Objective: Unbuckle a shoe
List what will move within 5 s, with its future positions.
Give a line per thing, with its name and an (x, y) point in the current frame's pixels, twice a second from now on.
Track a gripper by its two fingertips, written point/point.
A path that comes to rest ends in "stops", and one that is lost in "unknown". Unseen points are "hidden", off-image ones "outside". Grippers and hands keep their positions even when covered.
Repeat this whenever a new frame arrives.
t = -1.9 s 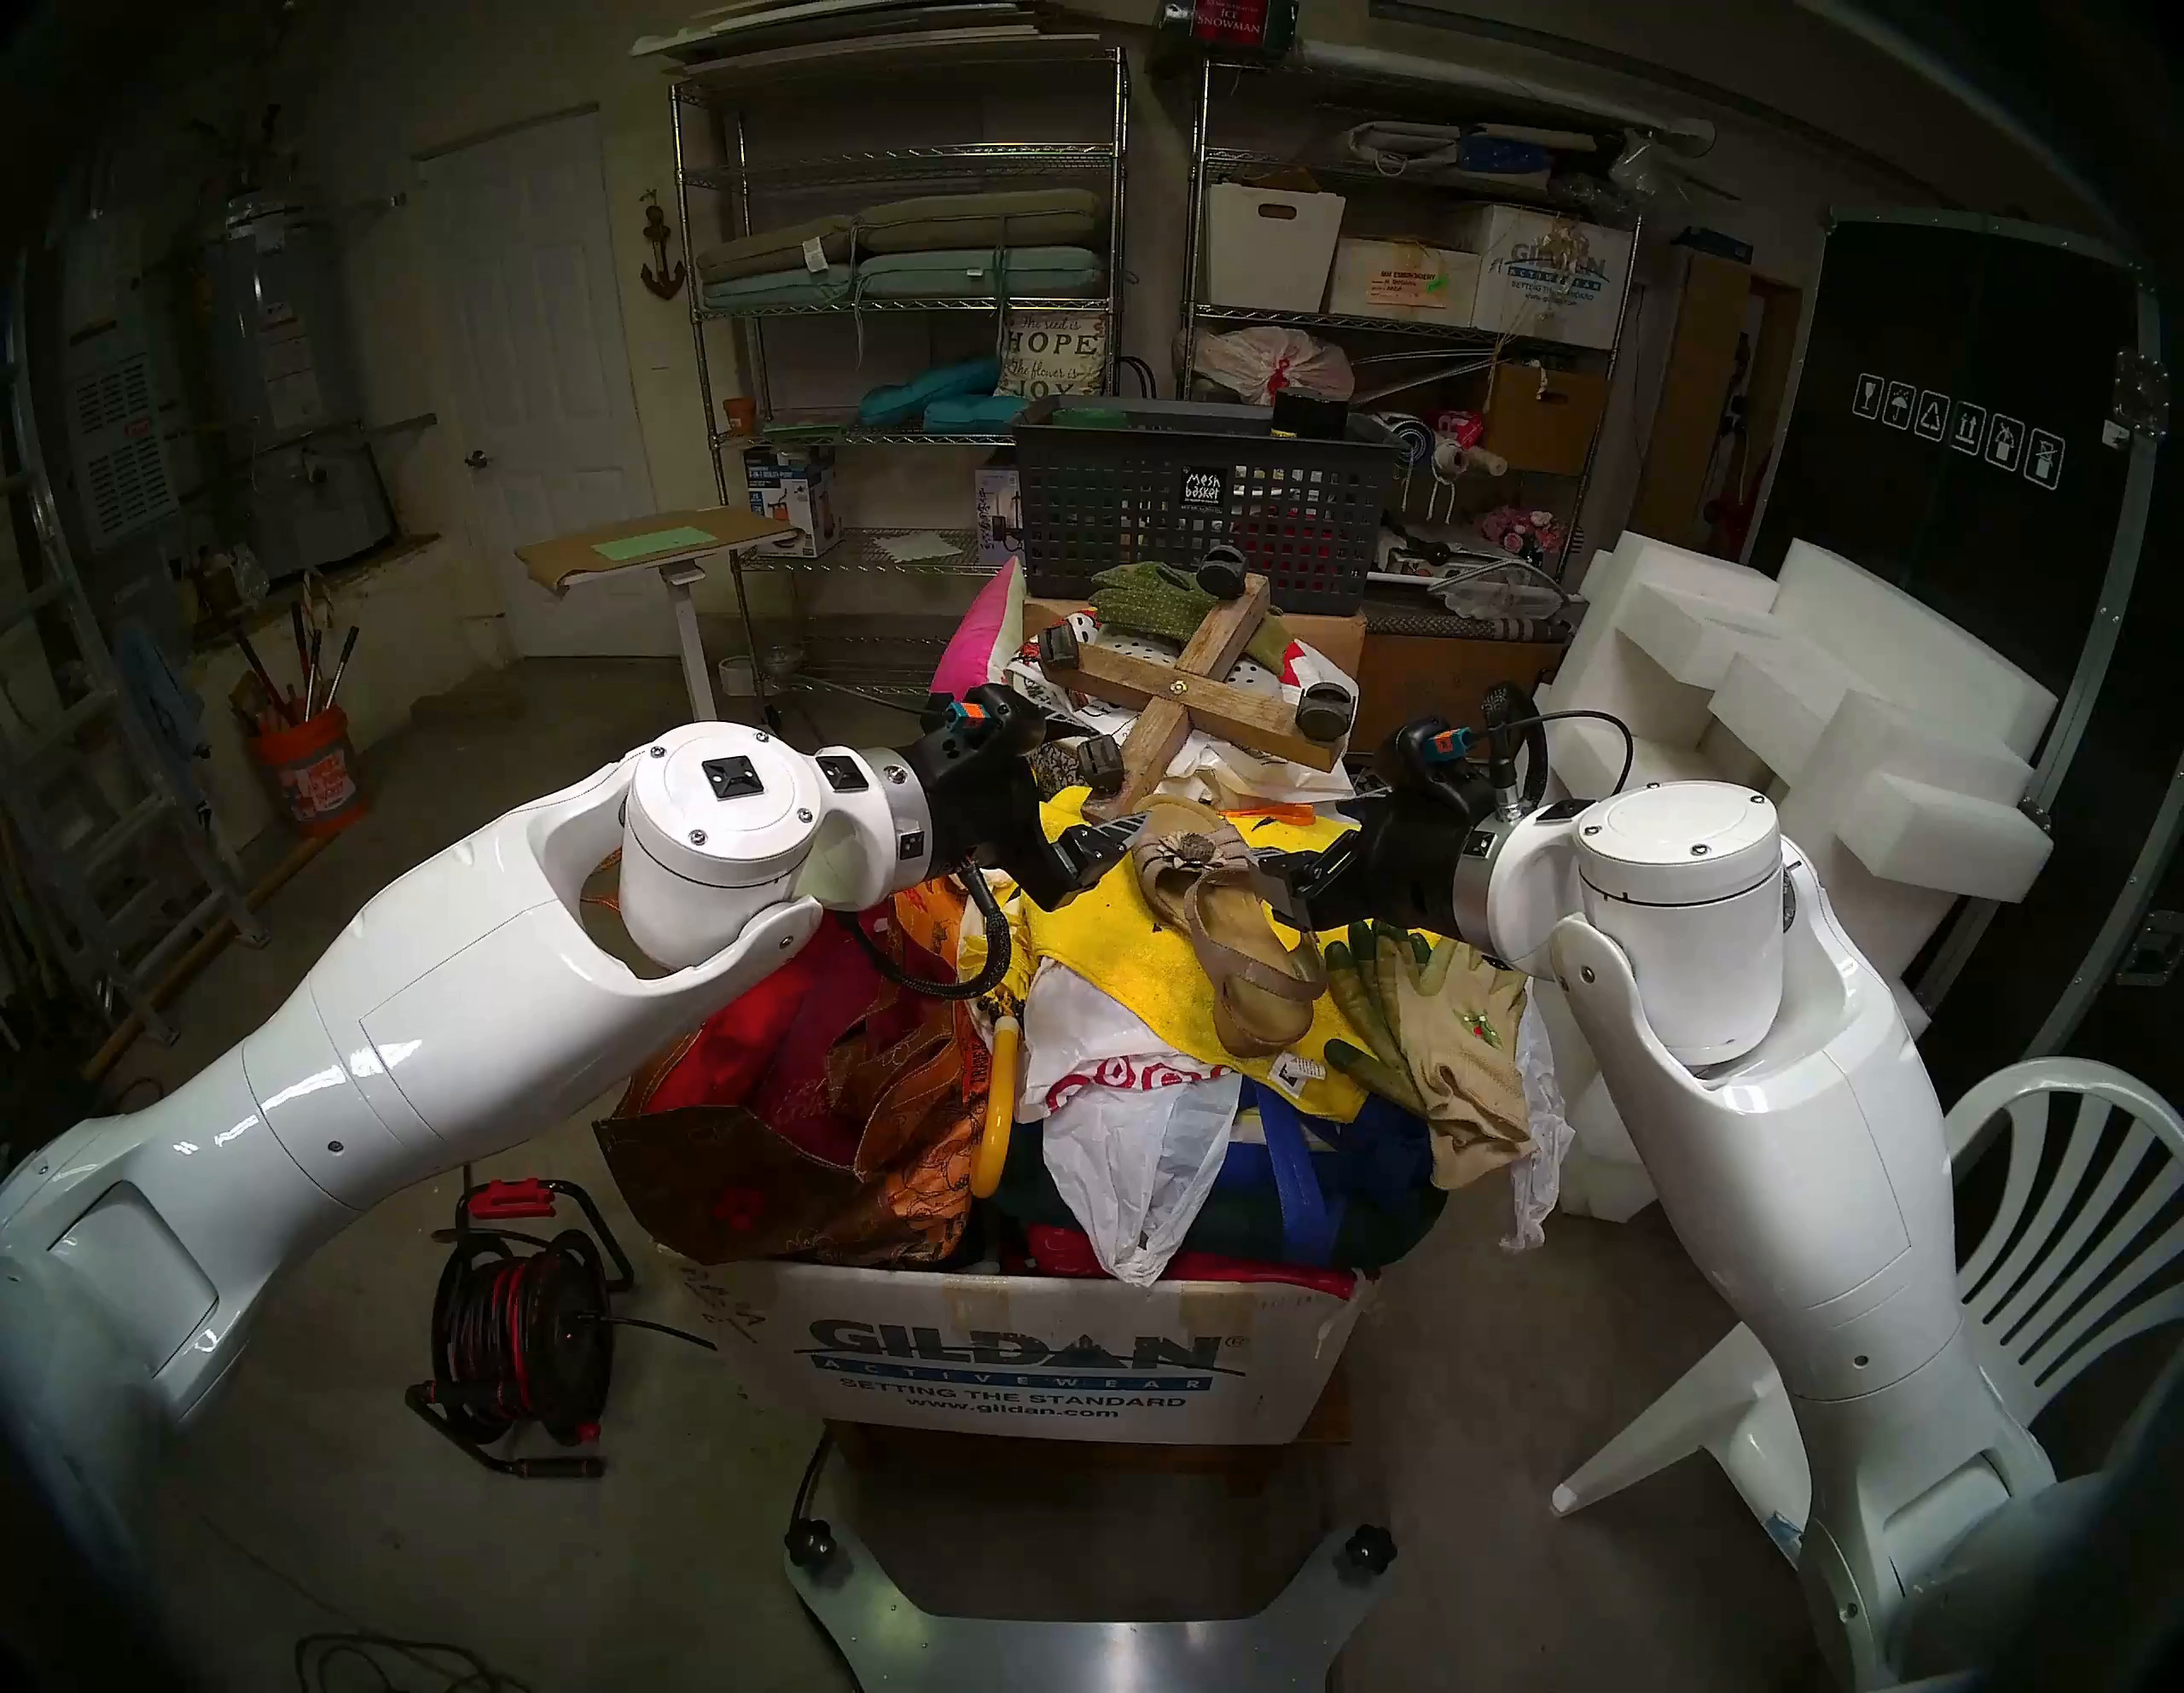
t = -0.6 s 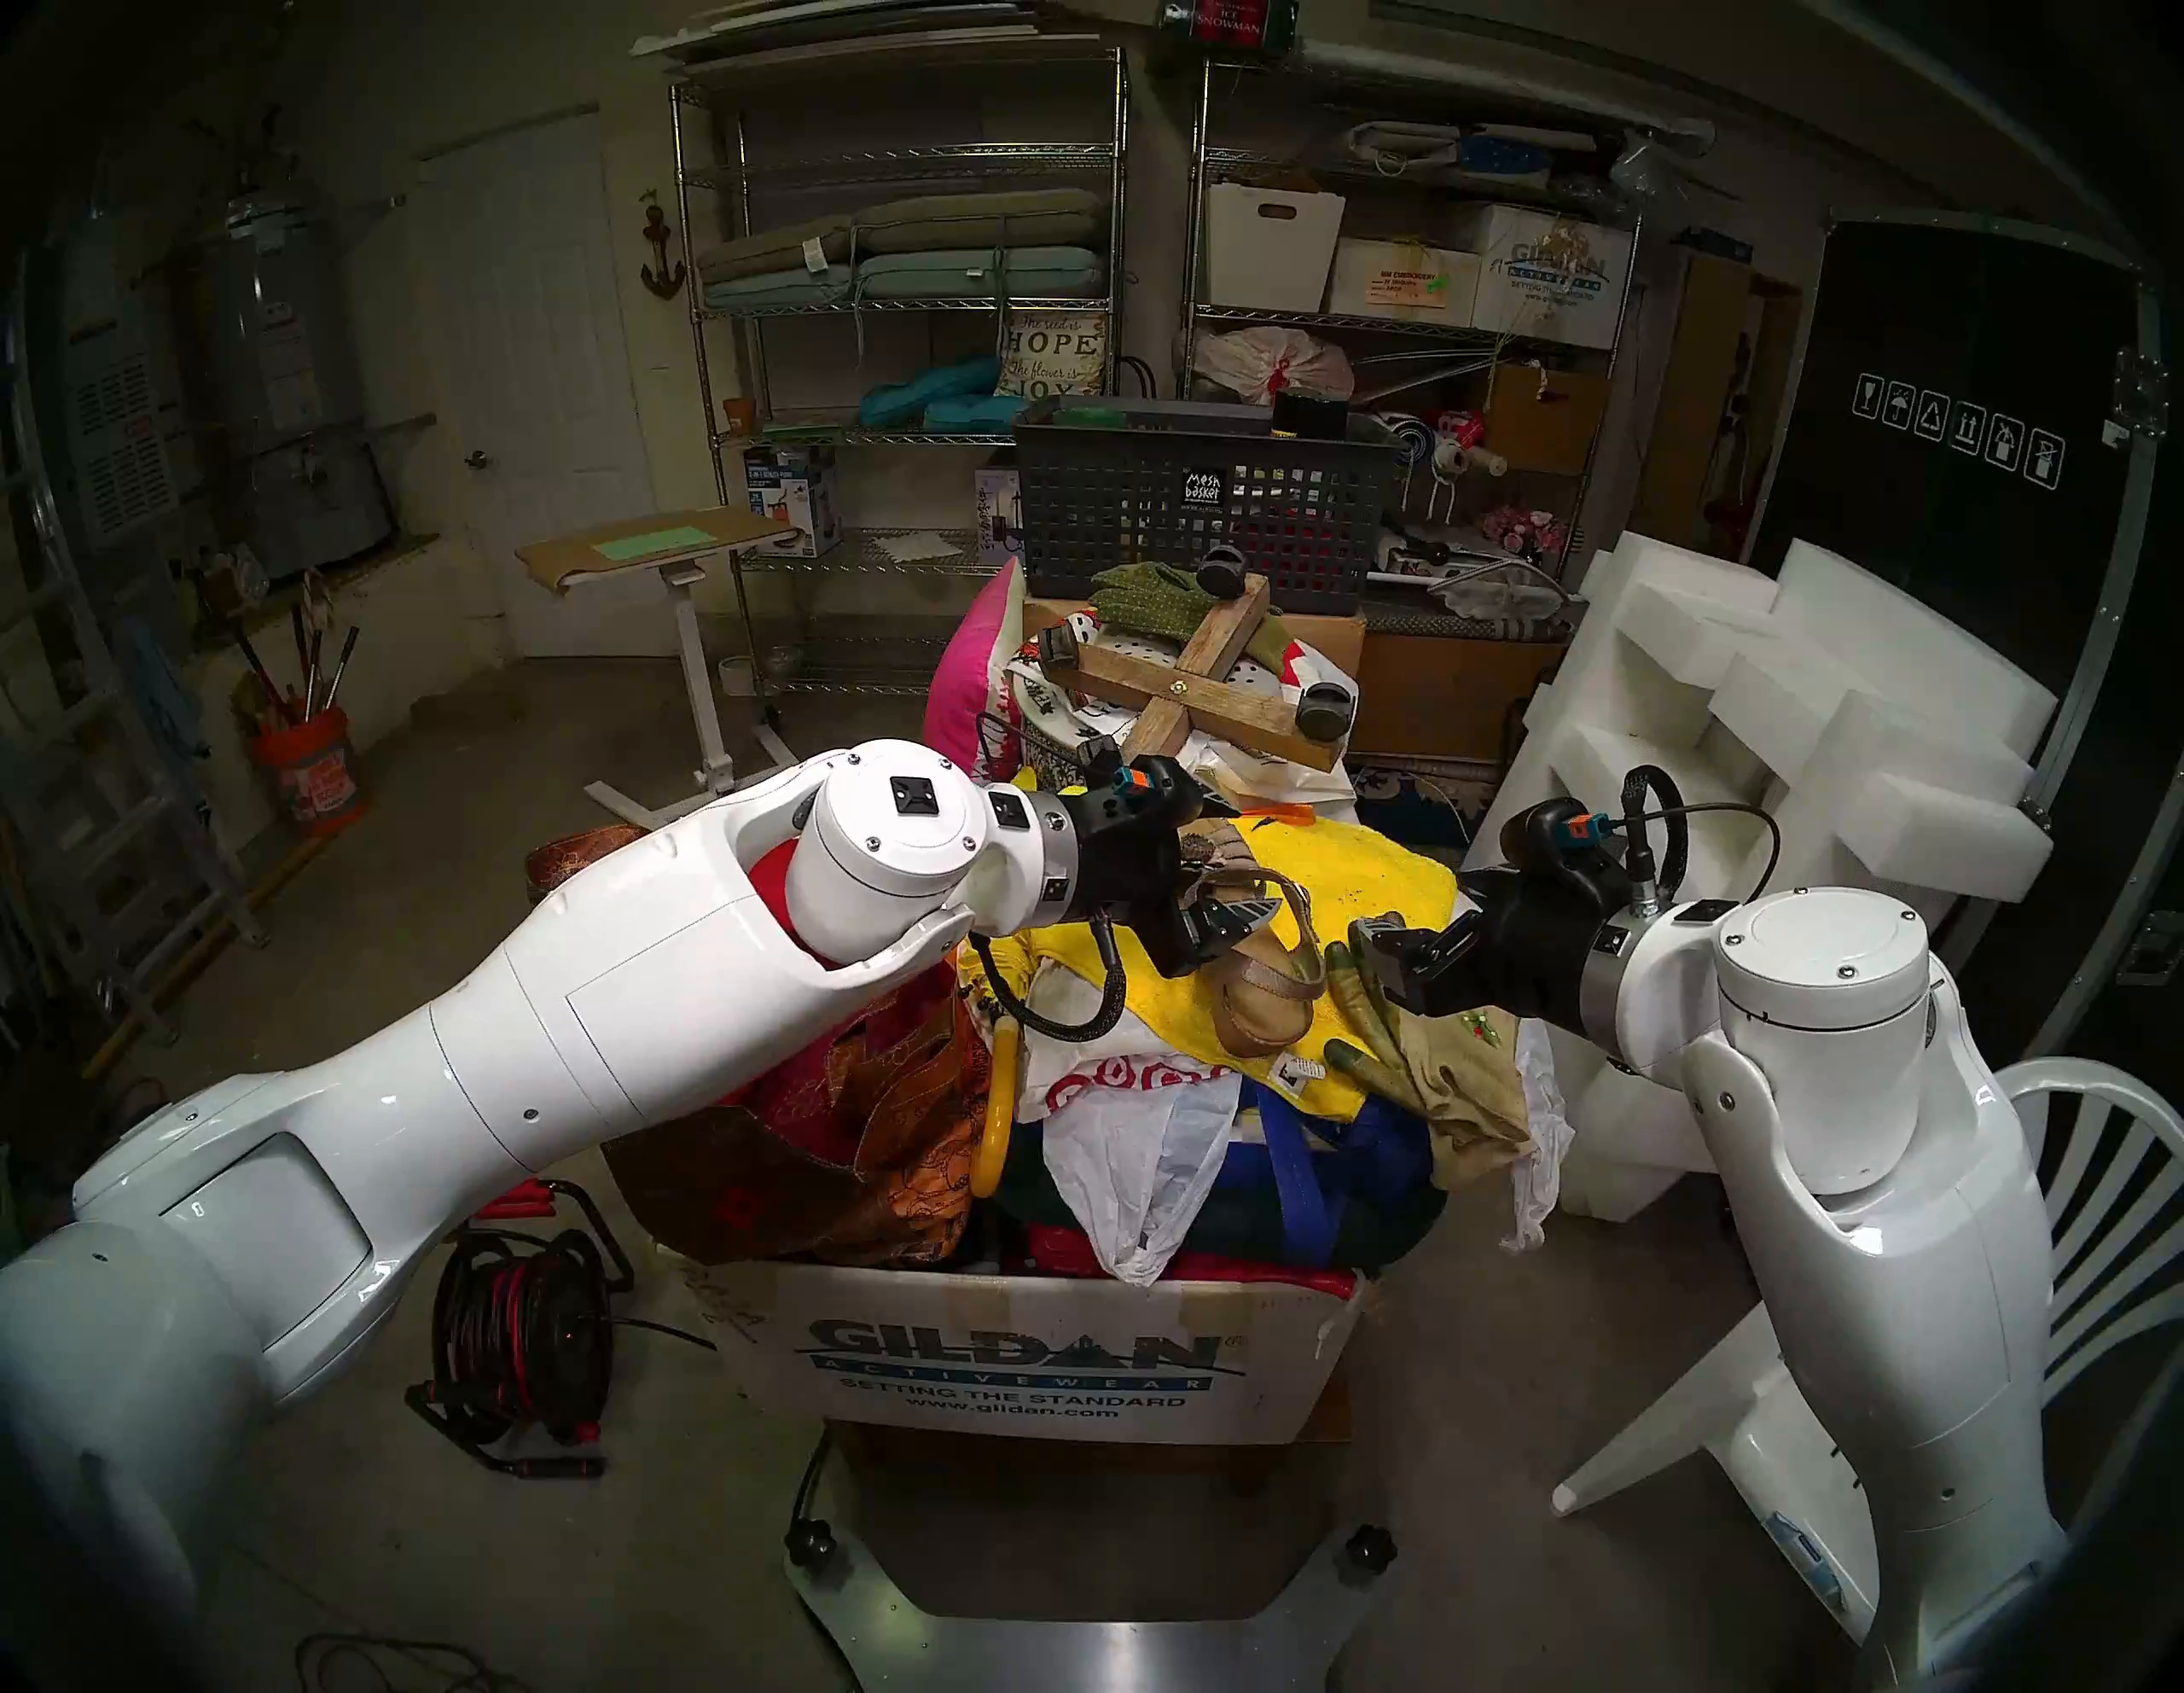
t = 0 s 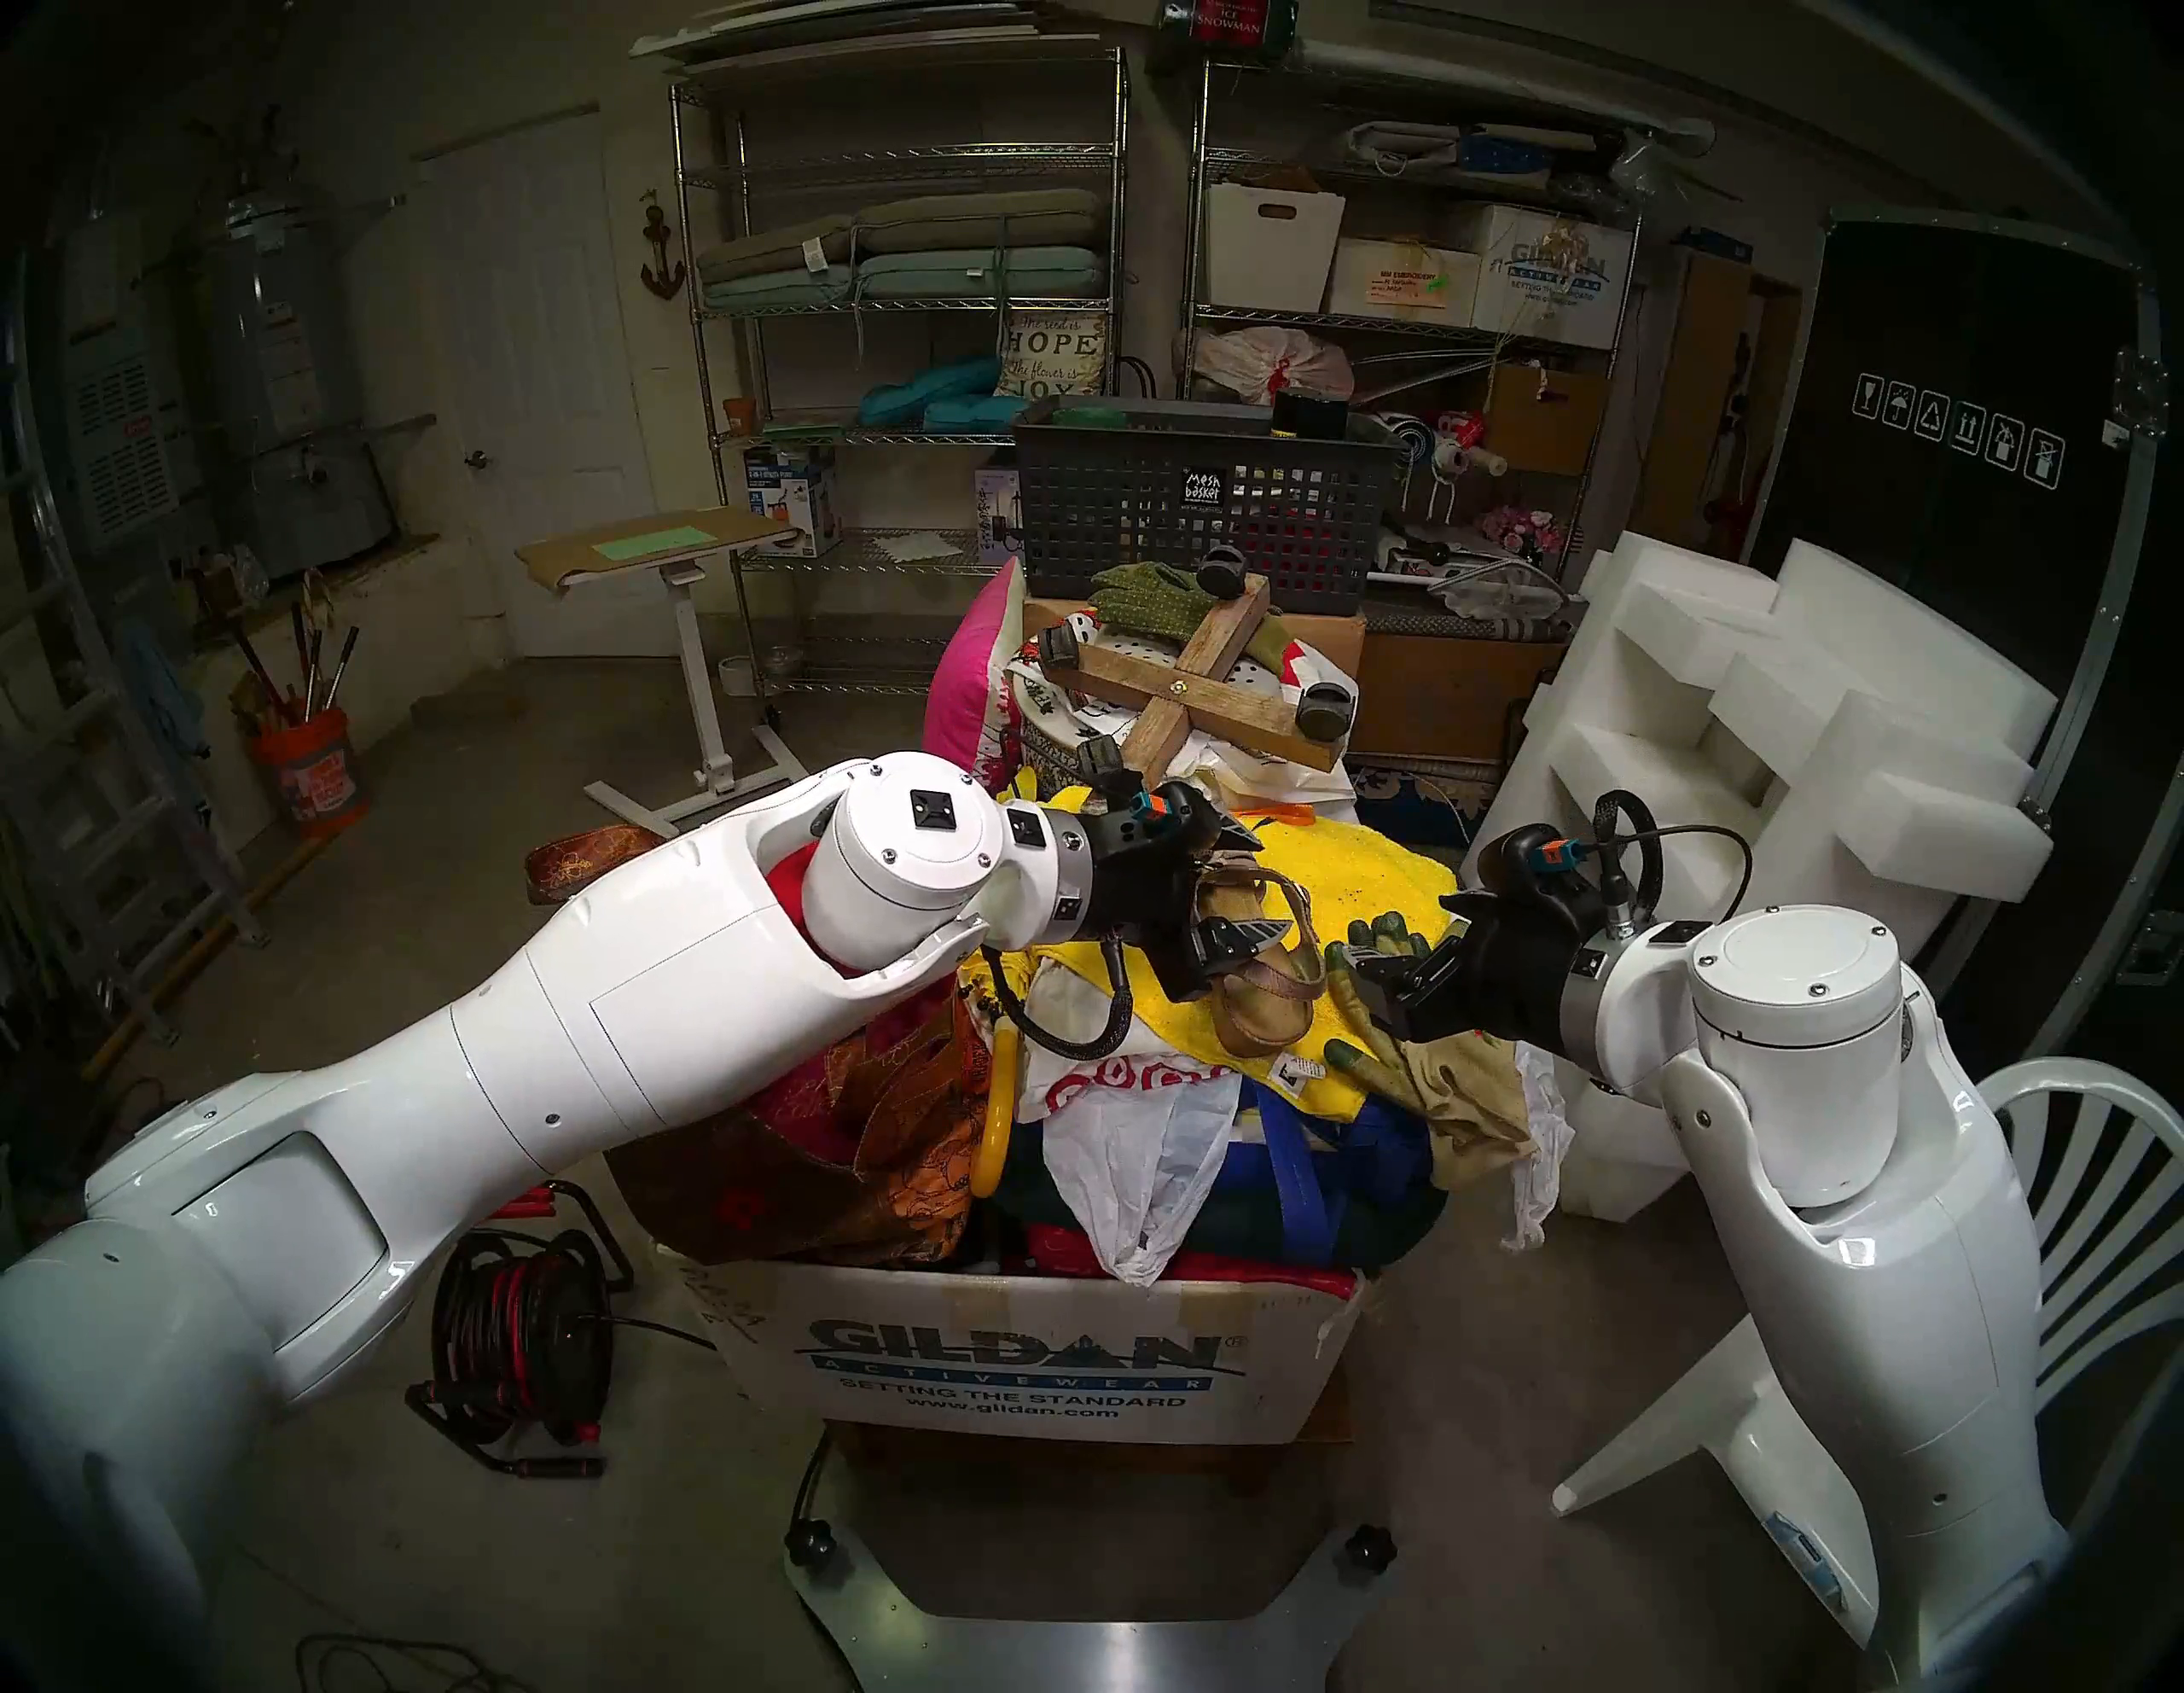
robot's left gripper: (1263, 844)/(1292, 925) (1251, 854)/(1271, 919) (1279, 858)/(1295, 913) (1305, 871)/(1317, 921) (1300, 874)/(1311, 920) (1286, 884)/(1296, 931) (1285, 884)/(1293, 921) (1291, 899)/(1293, 907) (1283, 901)/(1286, 909) stops
robot's right gripper: (1438, 900)/(1344, 950) (1426, 901)/(1333, 950) (1408, 916)/(1318, 968) (1396, 910)/(1307, 963) (1404, 898)/(1315, 951) (1404, 901)/(1315, 953) (1398, 906)/(1311, 960) (1360, 918)/(1324, 940) (1343, 920)/(1314, 938) (1307, 922)/(1304, 924) (1304, 906)/(1300, 908)

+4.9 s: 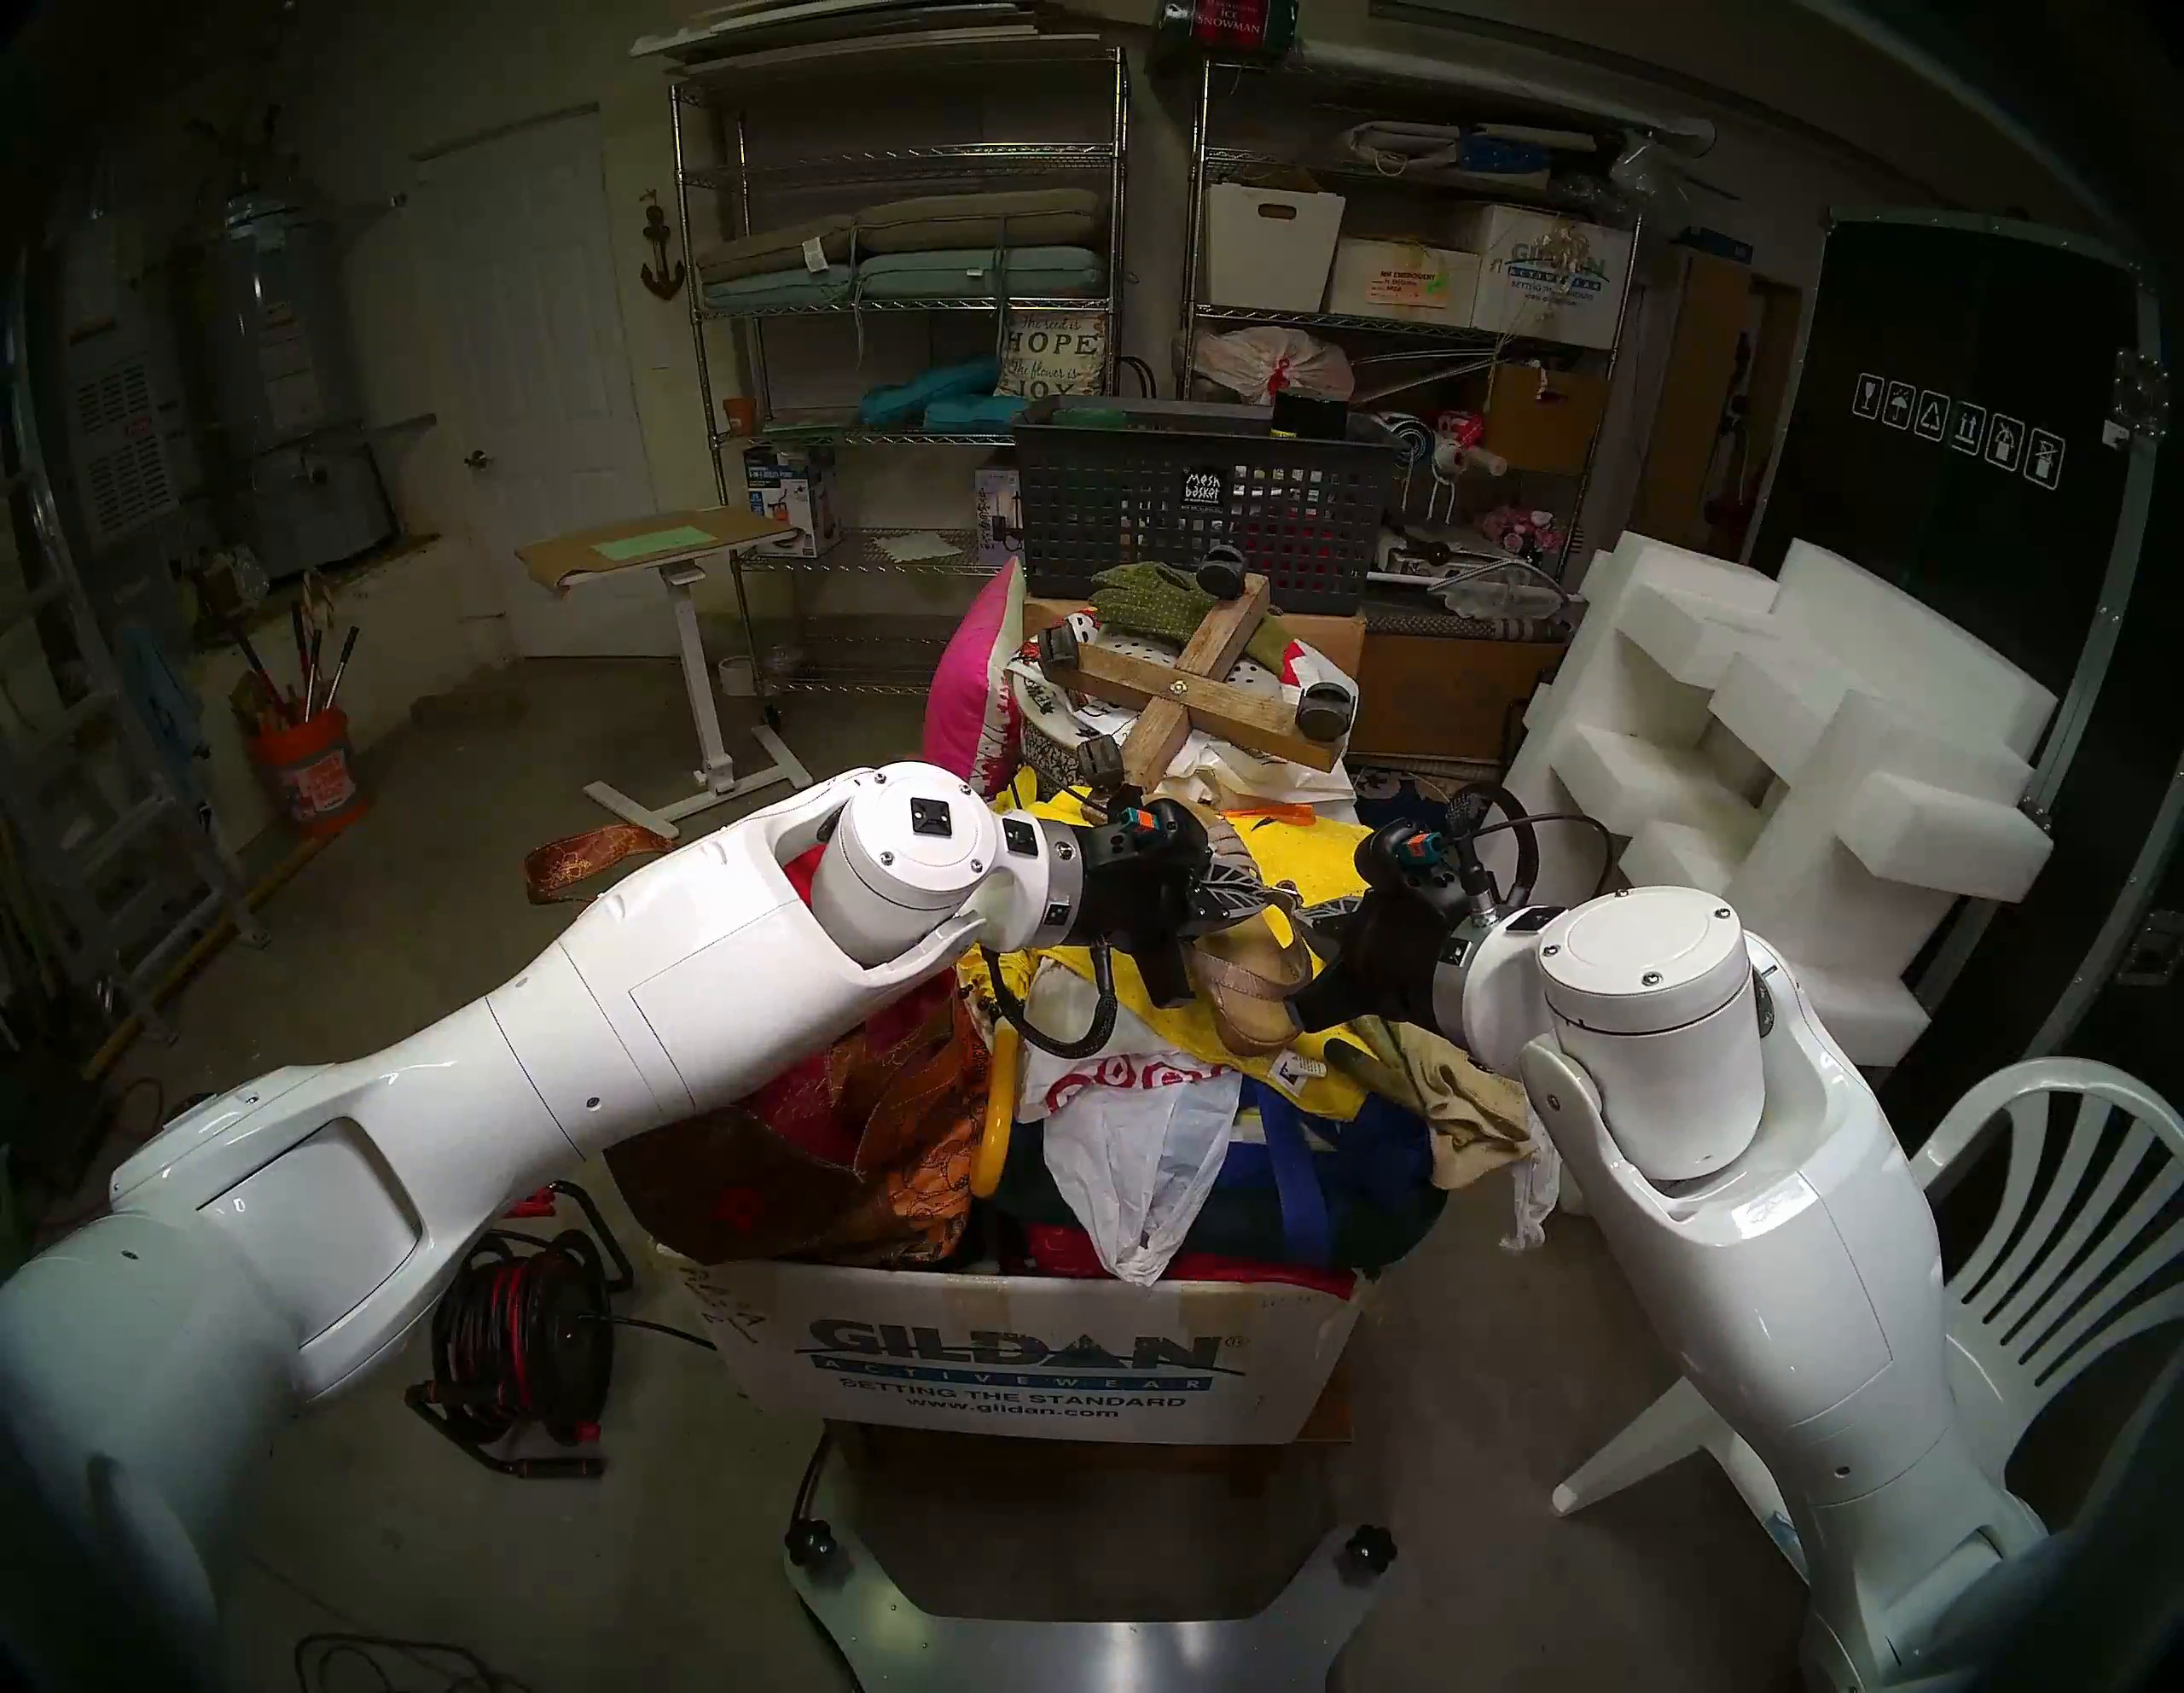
robot's right gripper: (1301, 910)/(1298, 912) (1309, 900)/(1298, 906) (1301, 899)/(1296, 902) (1297, 894)/(1292, 898) (1325, 903)/(1297, 922) (1344, 906)/(1295, 940) (1333, 908)/(1298, 932) (1324, 912)/(1301, 927) (1349, 893)/(1295, 929) (1355, 883)/(1307, 916) (1336, 874)/(1294, 910)

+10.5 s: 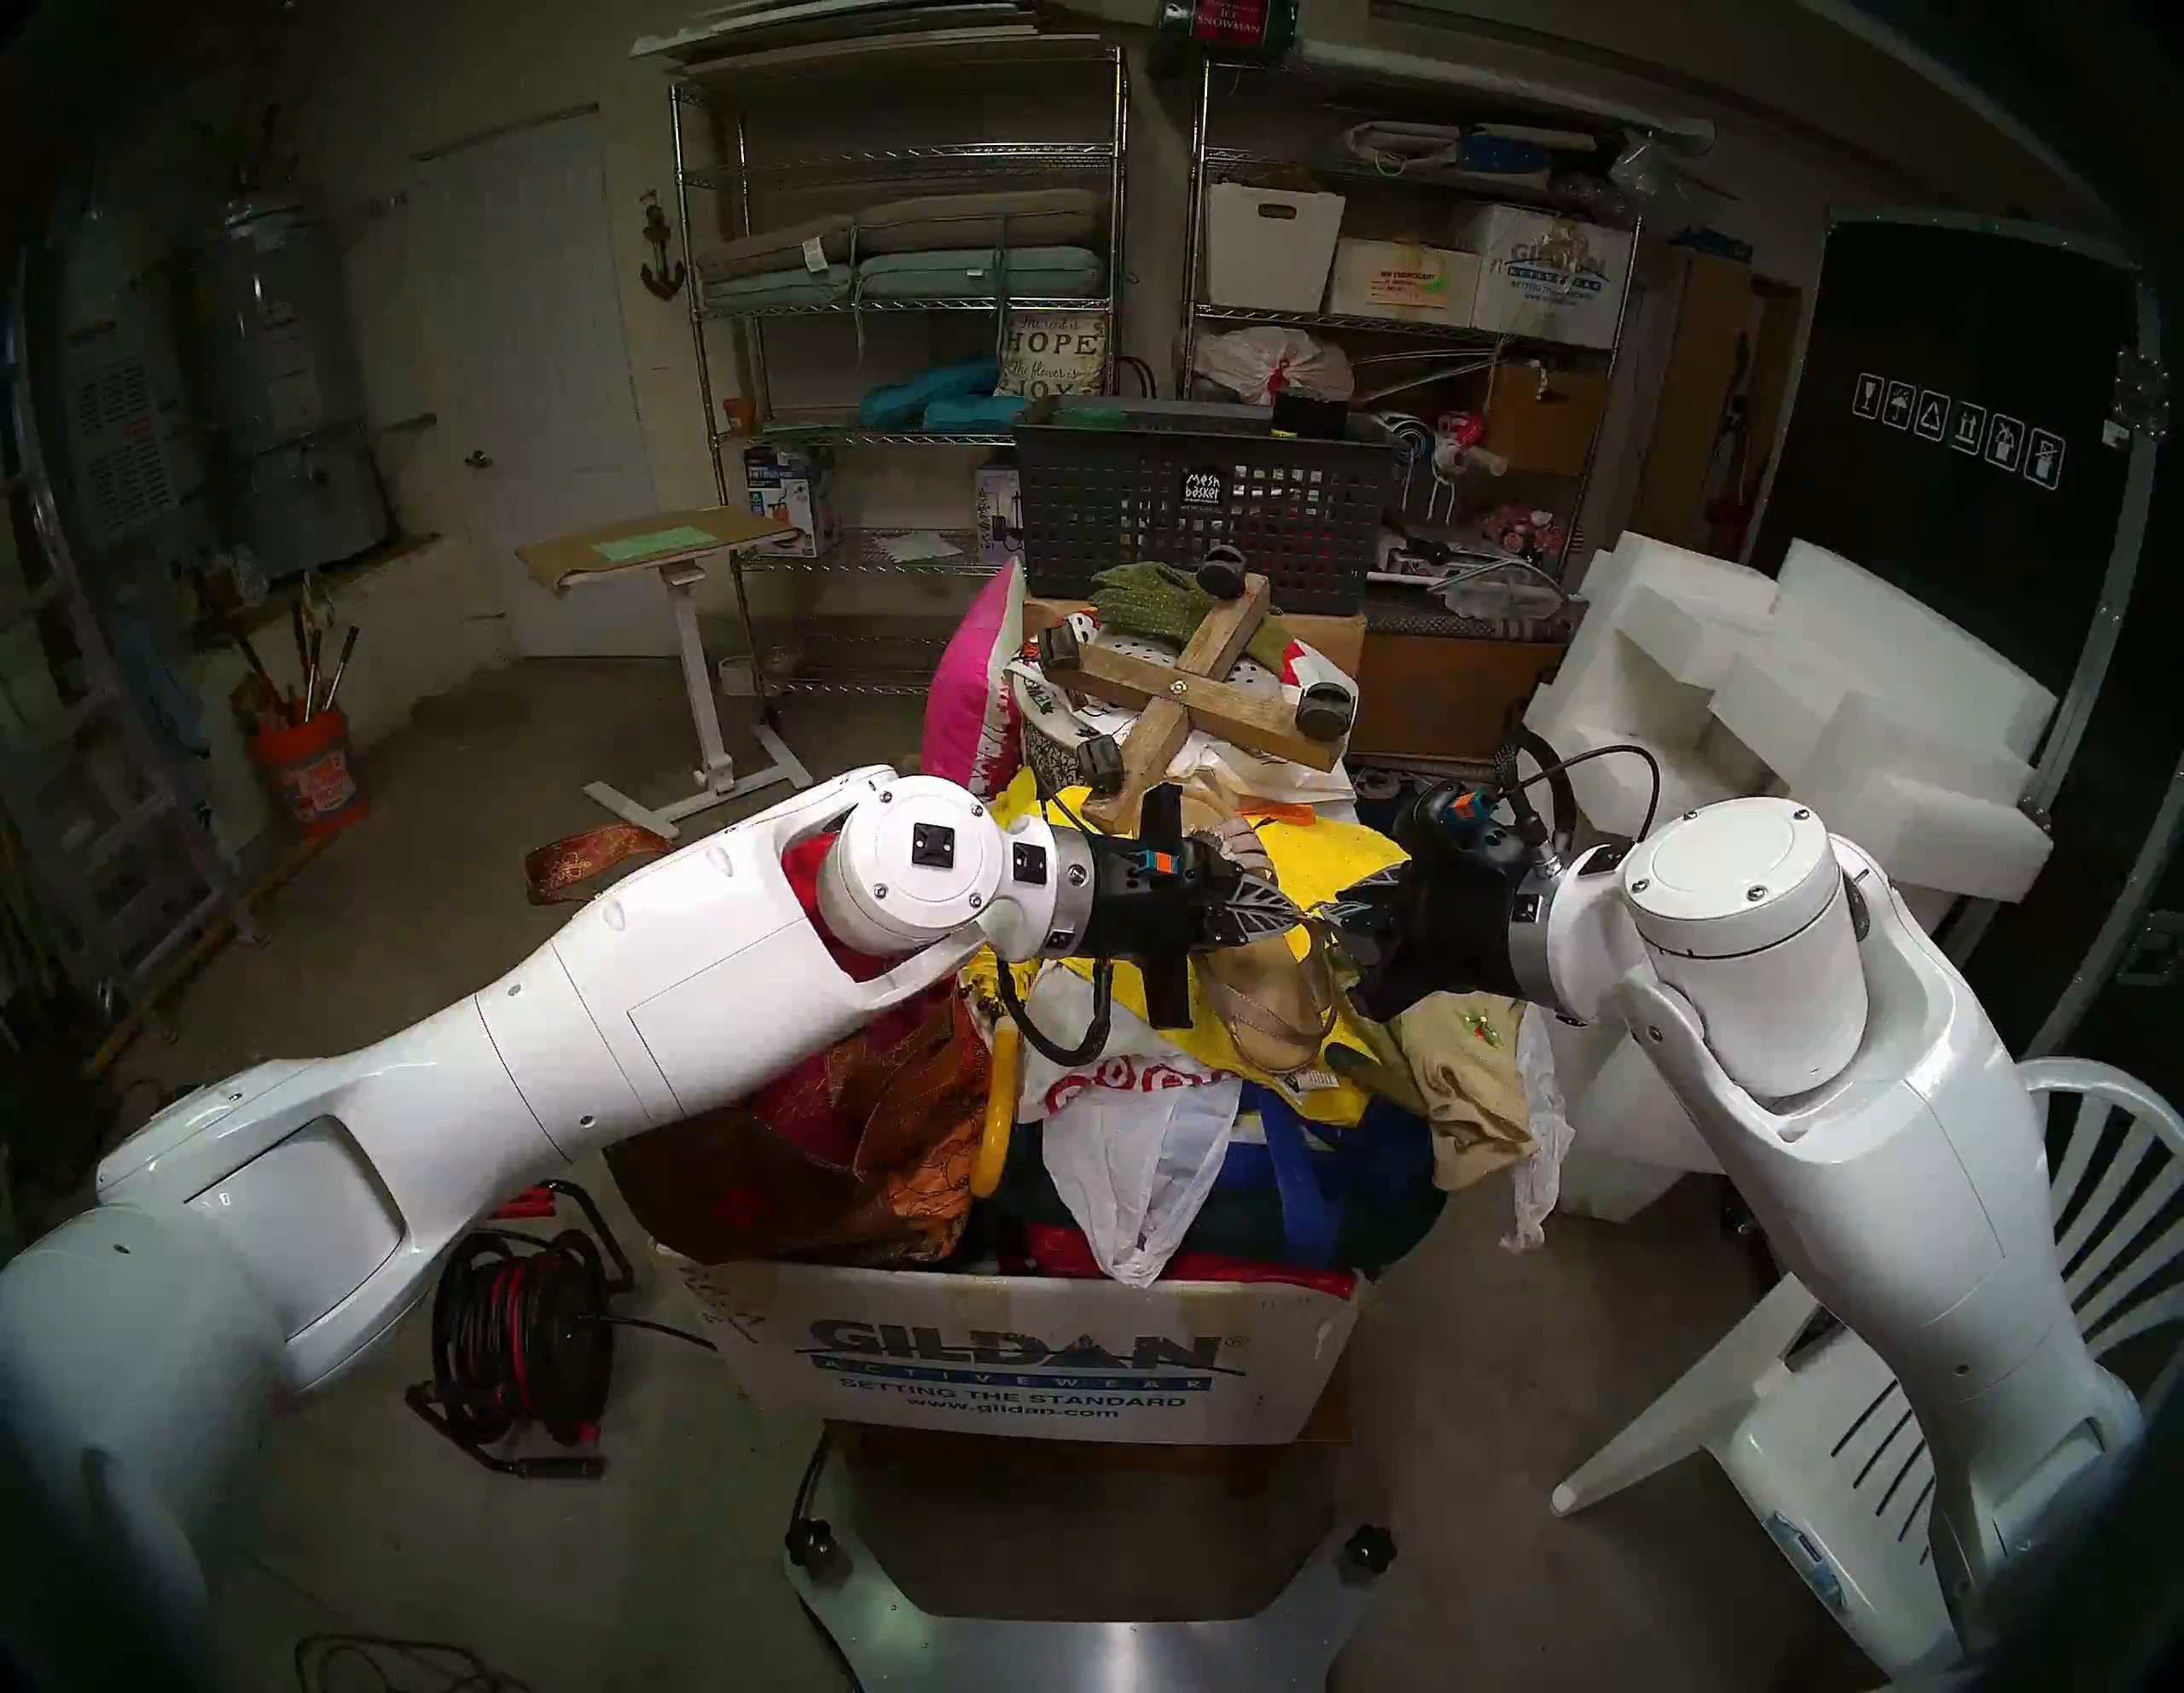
robot's left gripper: (1299, 914)/(1299, 920) (1299, 916)/(1299, 922) (1297, 917)/(1297, 922) (1299, 917)/(1299, 922) (1302, 901)/(1302, 906) (1308, 906)/(1308, 911) (1297, 912)/(1297, 917) (1286, 896)/(1286, 900) (1289, 896)/(1289, 901) (1287, 898)/(1288, 902) (1275, 844)/(1276, 848)
robot's right gripper: (1346, 889)/(1318, 915) (1347, 904)/(1321, 931) (1340, 913)/(1302, 957) (1334, 905)/(1314, 931) (1324, 871)/(1322, 874) (1343, 832)/(1340, 837) (1402, 822)/(1361, 880) (1395, 853)/(1357, 899) (1368, 871)/(1331, 925) (1348, 866)/(1328, 895) (1334, 832)/(1331, 835)

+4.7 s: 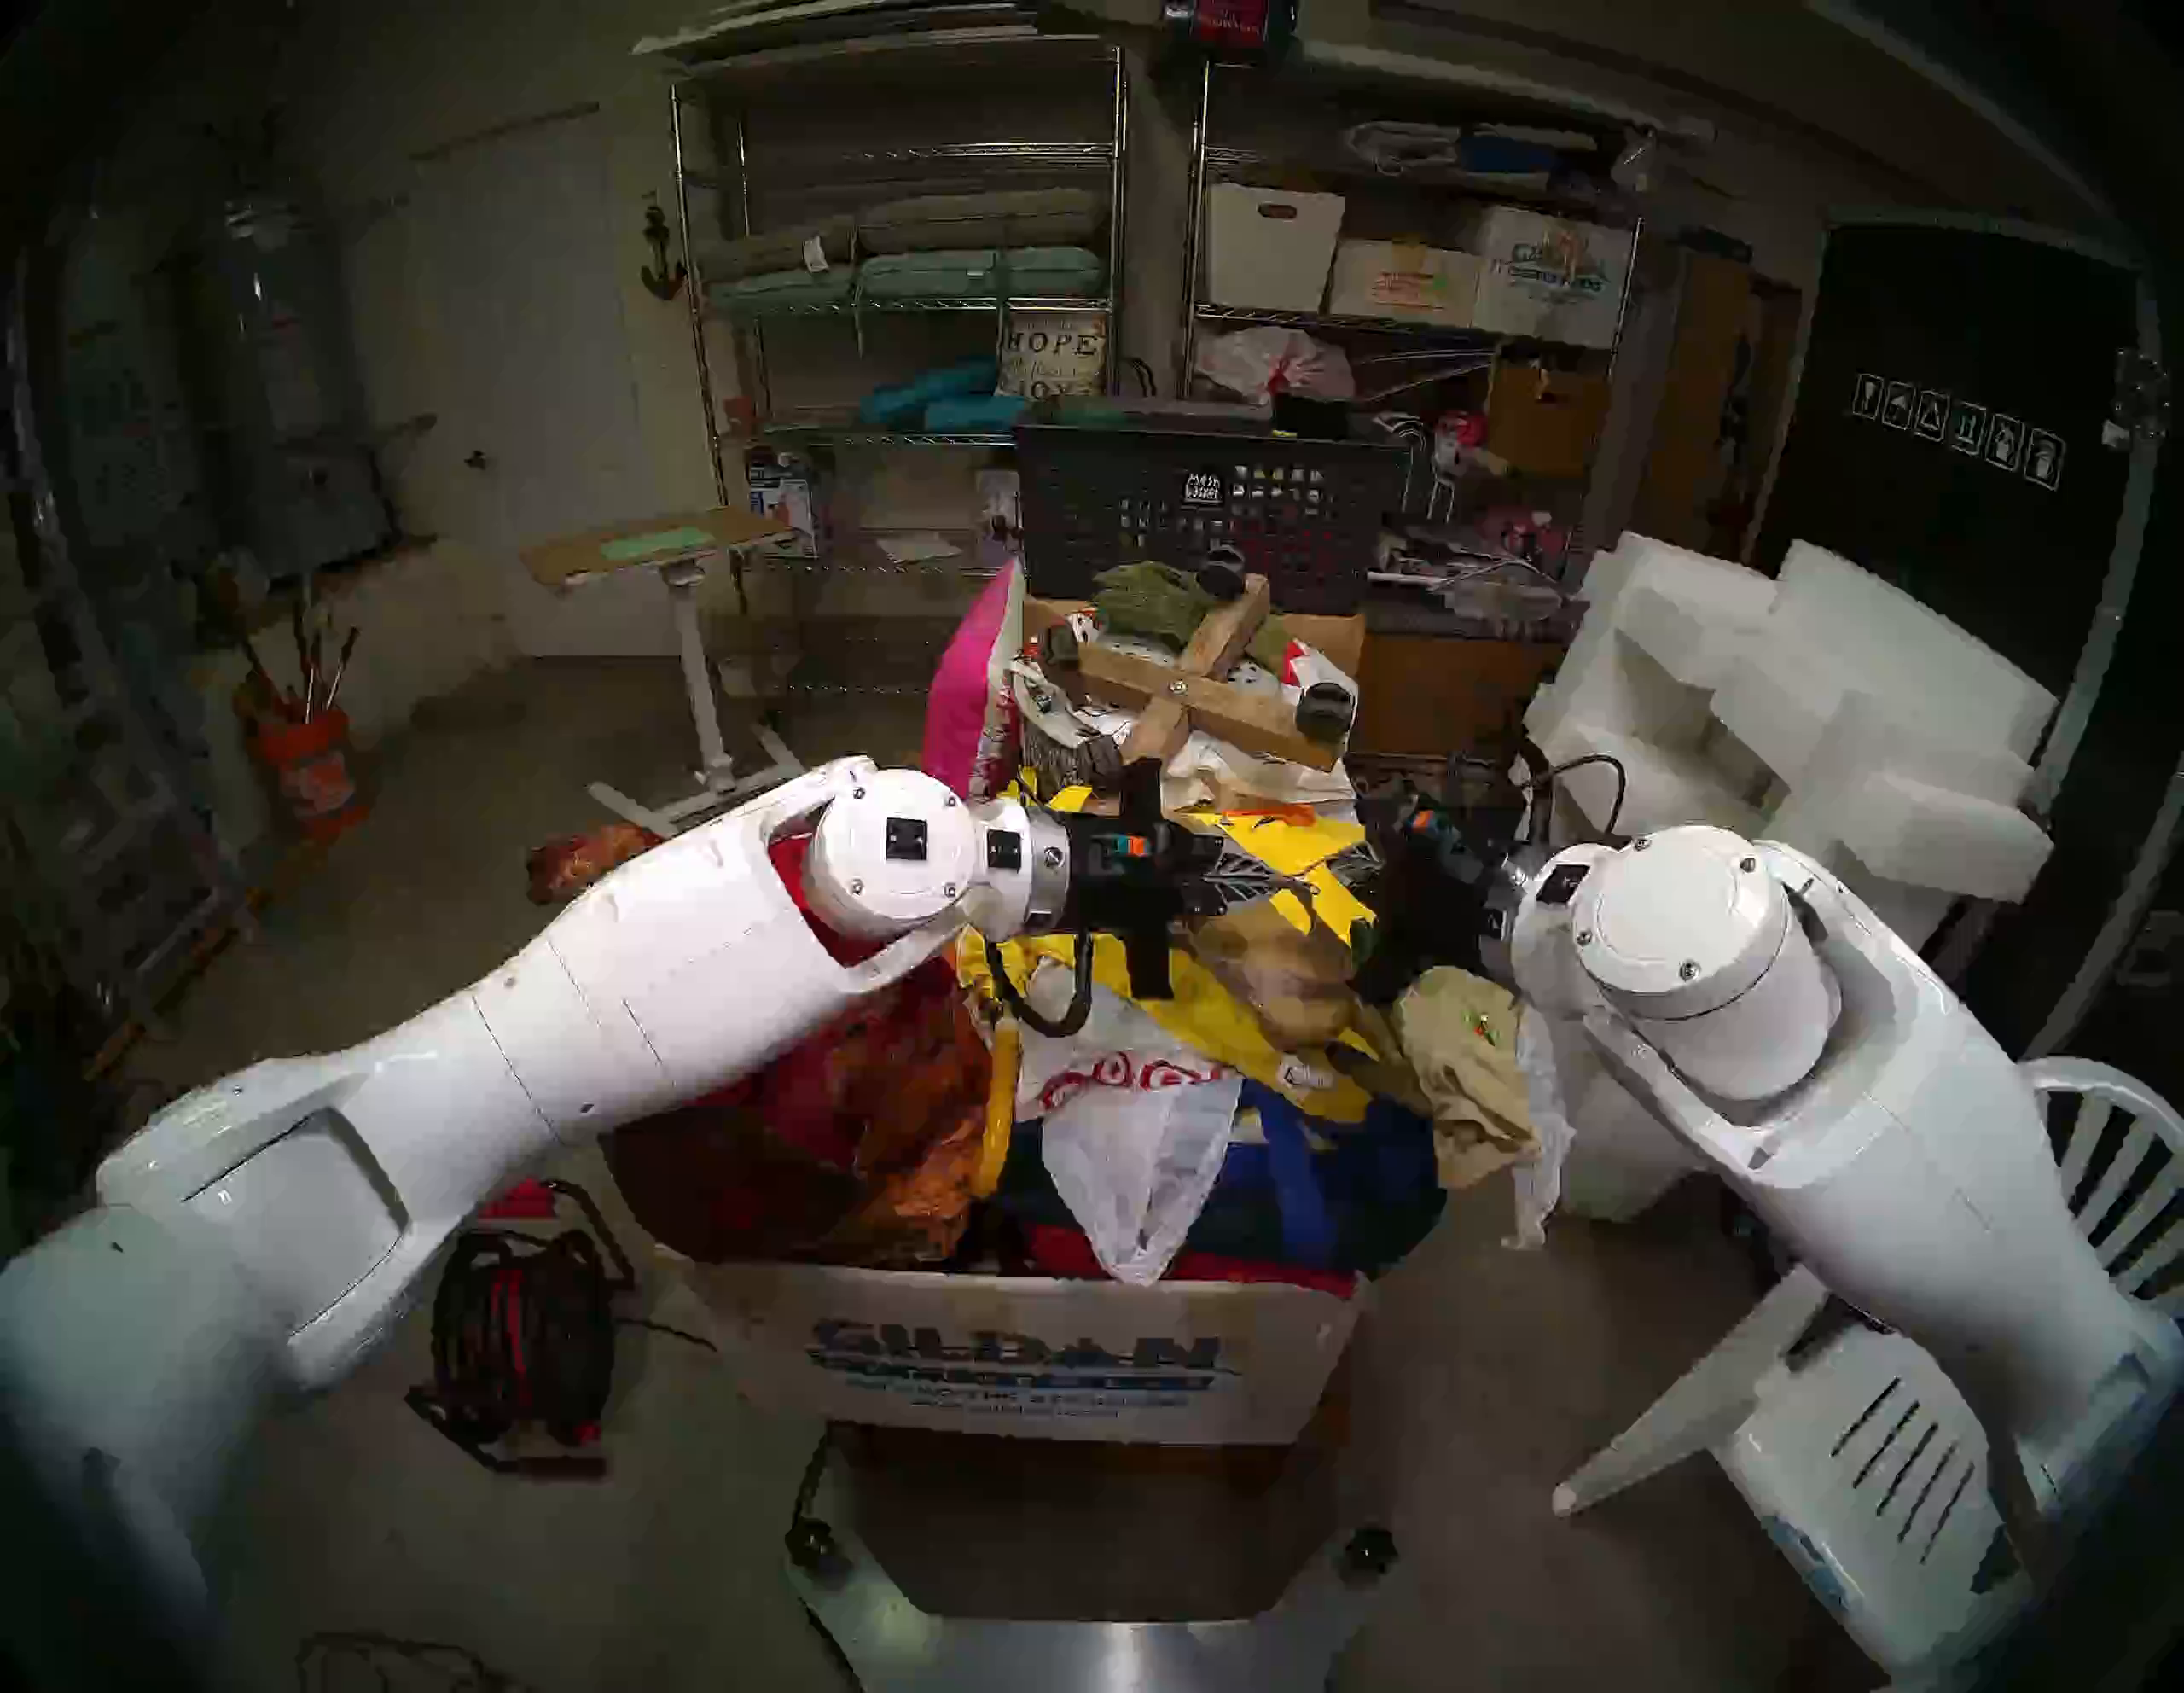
tan strappy sandal: (1252, 932) (1246, 918) (1239, 908) (1232, 887) (1232, 902) (1232, 917) (1231, 930) stops
robot's left gripper: (1280, 880)/(1281, 885) (1277, 833)/(1277, 838) (1277, 817)/(1277, 821) (1276, 792)/(1275, 796) (1280, 772)/(1280, 776) (1272, 803)/(1272, 807) (1260, 857)/(1259, 862) (1257, 855)/(1253, 879) (1259, 830)/(1251, 876) (1280, 813)/(1274, 862) (1292, 831)/(1288, 878)
robot's right gripper: (1336, 855)/(1334, 858) (1330, 821)/(1328, 824) (1319, 806)/(1316, 810) (1313, 794)/(1311, 798) (1313, 783)/(1310, 786) (1304, 814)/(1302, 817) (1308, 864)/(1305, 867) stops

